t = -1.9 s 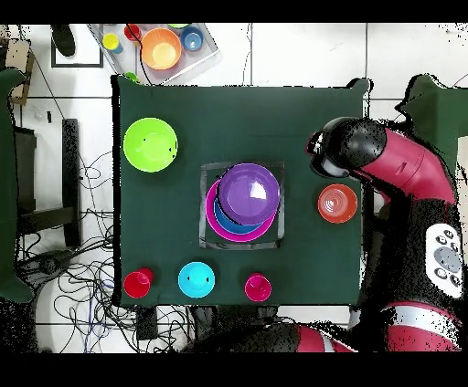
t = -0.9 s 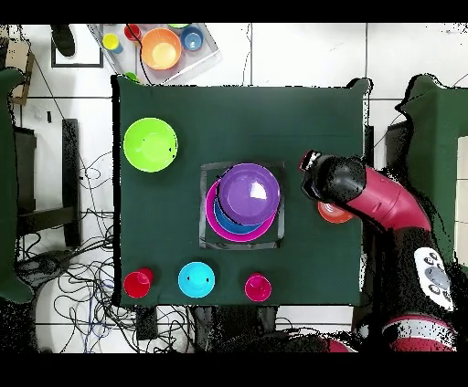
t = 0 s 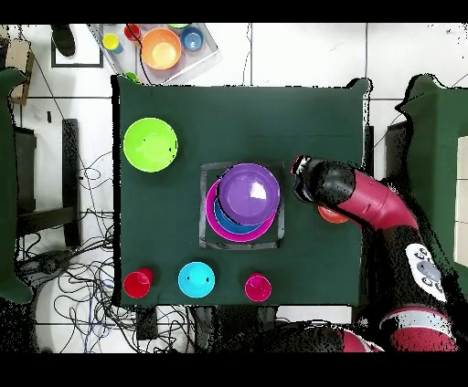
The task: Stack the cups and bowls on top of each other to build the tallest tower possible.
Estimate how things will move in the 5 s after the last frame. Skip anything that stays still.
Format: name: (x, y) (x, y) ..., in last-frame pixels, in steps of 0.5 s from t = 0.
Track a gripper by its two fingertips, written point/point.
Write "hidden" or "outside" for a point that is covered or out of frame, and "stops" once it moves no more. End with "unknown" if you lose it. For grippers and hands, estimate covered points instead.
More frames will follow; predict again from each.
gripper: (305, 165)/(318, 172) (301, 177)/(314, 182) (304, 183)/(316, 187) (307, 180)/(321, 185) (315, 177)/(329, 182) (329, 186)/(342, 191) (321, 194)/(334, 199) (317, 194)/(330, 198) (314, 199)/(326, 204) stops

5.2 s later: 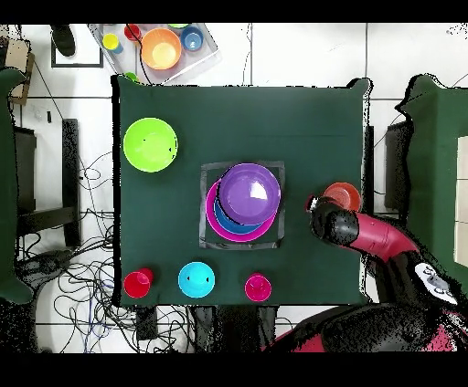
small orange bowl: (342, 201) (341, 200) (329, 204) (314, 190) (322, 164) (333, 142) (292, 138) (265, 139) (267, 146) (261, 164) (244, 169)
gripper: (315, 203)/(324, 206) (322, 198)/(323, 198) (316, 196)/(316, 196) (296, 191)/(296, 191) (299, 168)/(299, 168) (316, 143)/(316, 143) (293, 128)/(293, 128) (258, 121)/(258, 121) (258, 121)/(258, 121) (259, 140)/(259, 140) (242, 150)/(242, 150)

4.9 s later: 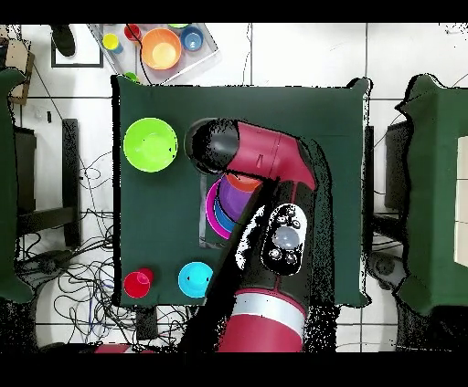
small orange bowl: (244, 169) (245, 171) (248, 180) (248, 193) (250, 197) (251, 192) (251, 189) (250, 185) hidden (250, 185) (250, 185)
gripper: (240, 150)/(240, 150) (241, 151)/(241, 151) (244, 160)/(244, 160) (242, 174)/(242, 174) (244, 178)/(244, 178) (247, 178)/(247, 178) (241, 174)/(248, 182) (233, 174)/(243, 185) (230, 178)/(240, 190) (218, 162)/(228, 176) (210, 124)/(218, 141)

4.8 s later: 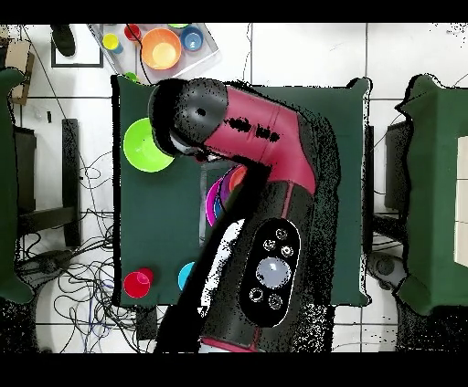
gripper: (211, 134)/(219, 150) (213, 108)/(220, 125) (215, 119)/(222, 135) (195, 134)/(202, 151) (188, 159)/(195, 176) (196, 207)/(201, 224) (198, 232)/(204, 248) (209, 240)/(215, 254) (204, 242)/(211, 256) (193, 249)/(201, 262) (197, 253)/(205, 265)

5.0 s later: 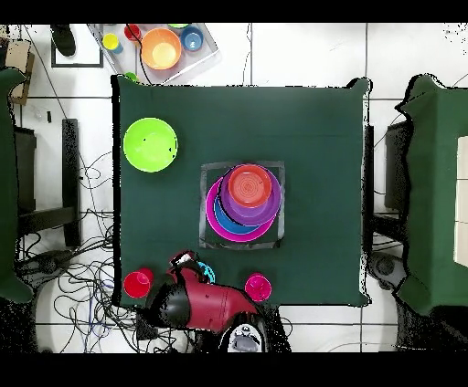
gripper: (196, 253)/(204, 264) (197, 257)/(205, 268) (196, 254)/(204, 265) (195, 248)/(204, 259) (192, 239)/(201, 251) (190, 227)/(199, 238) (192, 226)/(201, 237) (194, 230)/(203, 241) (189, 235)/(198, 245) (192, 242)/(200, 252) (196, 245)/(204, 255)

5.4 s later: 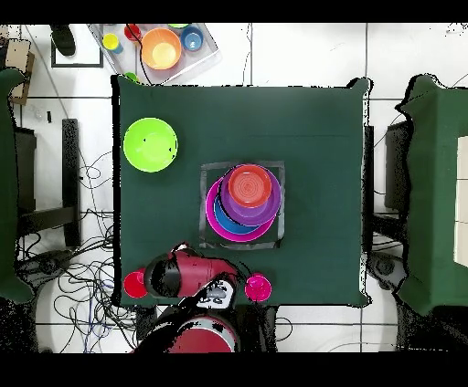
gripper: (196, 248)/(205, 259) (191, 247)/(200, 257) (187, 244)/(196, 254) (190, 246)/(199, 256) (193, 254)/(202, 264) (191, 258)/(200, 268) (190, 256)/(199, 266) (190, 247)/(199, 257) (192, 246)/(201, 256) (188, 249)/(196, 260) (185, 247)/(193, 259)

